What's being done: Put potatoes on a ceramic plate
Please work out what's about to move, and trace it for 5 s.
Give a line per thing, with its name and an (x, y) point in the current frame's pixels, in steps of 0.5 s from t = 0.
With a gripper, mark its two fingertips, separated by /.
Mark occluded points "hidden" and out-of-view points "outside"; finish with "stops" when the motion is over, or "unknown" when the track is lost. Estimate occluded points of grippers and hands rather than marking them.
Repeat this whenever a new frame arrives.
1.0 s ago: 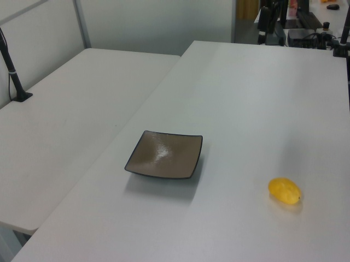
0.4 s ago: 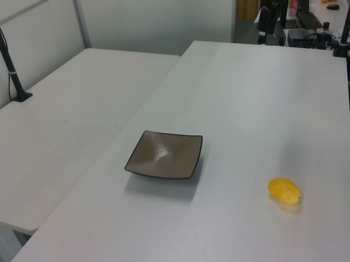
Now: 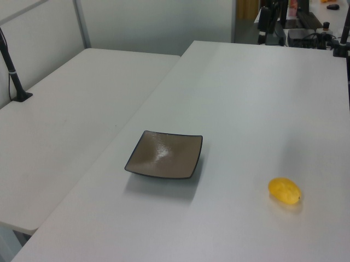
yellow potato: (284, 191) (284, 191) (284, 191) (284, 191) (284, 191) (284, 191) (284, 191) (285, 191) (285, 189) (279, 175) (264, 138)
gripper: (270, 34)/(262, 44) (269, 46)/(263, 56) (284, 78)/(281, 91) (302, 121)/(301, 138) (298, 152)/(294, 170) (295, 168)/(291, 185) (294, 178)/(288, 198) (292, 180)/(286, 200) (290, 185)/(286, 203) (283, 184)/(280, 198) (270, 149)/(266, 163)

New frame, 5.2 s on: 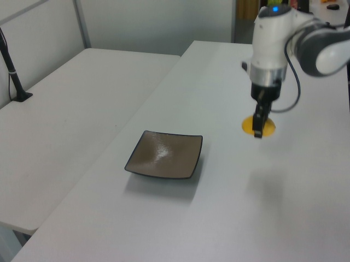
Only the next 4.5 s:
yellow potato: (259, 126) (241, 83) (197, 101) (176, 127) (165, 145) (163, 153) stops
gripper: (263, 126)/(258, 138) (247, 84)/(243, 93) (203, 102)/(197, 110) (175, 137)/(169, 146) (168, 145)/(162, 153) (169, 140)/(160, 153) (184, 102)/(174, 112) (236, 55)/(224, 63) (269, 37)/(255, 44) (266, 41)/(257, 49)

